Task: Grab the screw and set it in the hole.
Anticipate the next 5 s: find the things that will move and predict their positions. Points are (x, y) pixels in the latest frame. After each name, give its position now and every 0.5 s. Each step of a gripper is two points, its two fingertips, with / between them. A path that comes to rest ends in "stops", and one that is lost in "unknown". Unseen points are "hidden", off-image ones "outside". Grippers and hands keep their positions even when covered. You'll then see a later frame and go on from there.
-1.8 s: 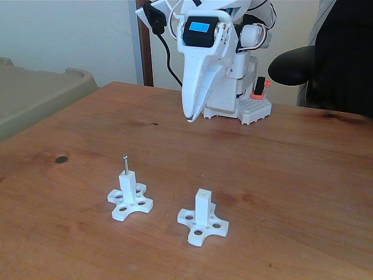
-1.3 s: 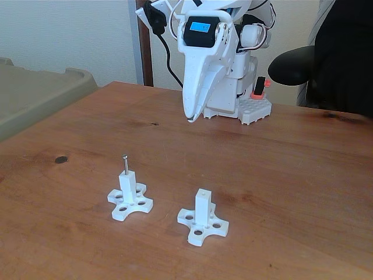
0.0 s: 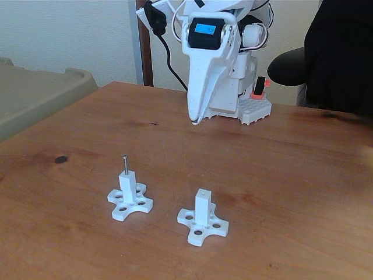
gripper: (195, 123)/(195, 123) (190, 111)/(190, 111) (180, 78)/(180, 78) (168, 84)/(168, 84) (143, 107)/(143, 107) (135, 120)/(132, 121) (131, 135)/(122, 137) (130, 139)/(117, 143) (130, 143)/(118, 147) (132, 147)/(120, 152) (131, 150)/(119, 155)

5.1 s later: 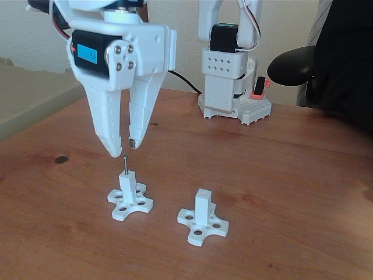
silver screw: (126, 167) (126, 167) (126, 167) (126, 167) (125, 167) (125, 166) (125, 166) (126, 166) (121, 164) (127, 163) (150, 164)
gripper: (131, 150)/(119, 155) (135, 155)/(123, 160) (129, 159)/(117, 165) (131, 163)/(119, 169) (128, 166)/(116, 171) (126, 164)/(122, 166) (125, 165)/(123, 166) (126, 166)/(124, 167) (119, 164)/(117, 165) (130, 162)/(128, 163) (152, 166)/(150, 167)

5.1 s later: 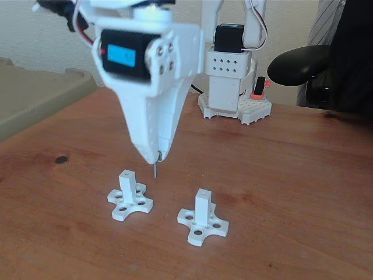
silver screw: (155, 164) (188, 160) (200, 164) (201, 167) (201, 170) (202, 173) (203, 174) (204, 175) (205, 177) (205, 179) (205, 181)
gripper: (157, 162)/(155, 163) (197, 157)/(196, 159) (203, 161)/(202, 162) (203, 164)/(202, 165) (204, 164)/(203, 165) (204, 170)/(203, 171) (208, 171)/(206, 172) (208, 174)/(207, 175) (208, 174)/(207, 175) (208, 177)/(207, 178) (208, 179)/(207, 181)

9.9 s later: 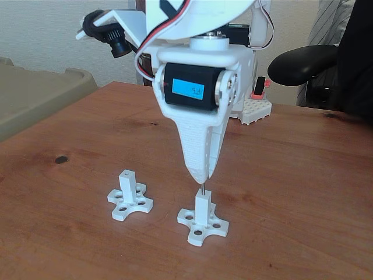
gripper: (205, 183)/(204, 184) (208, 183)/(206, 185) (208, 185)/(206, 189) (208, 186)/(205, 190) (209, 184)/(205, 188) (209, 183)/(205, 188) (210, 181)/(206, 188) (209, 185)/(205, 191) (209, 185)/(203, 194) (211, 181)/(202, 193) (204, 180)/(191, 197)

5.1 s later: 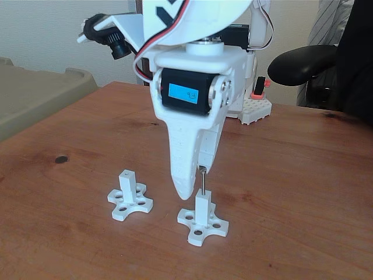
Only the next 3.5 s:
gripper: (202, 180)/(188, 197) (186, 165)/(170, 178) (185, 141)/(185, 141) (192, 122)/(192, 122) (196, 119)/(196, 119) (191, 115)/(191, 115) stops

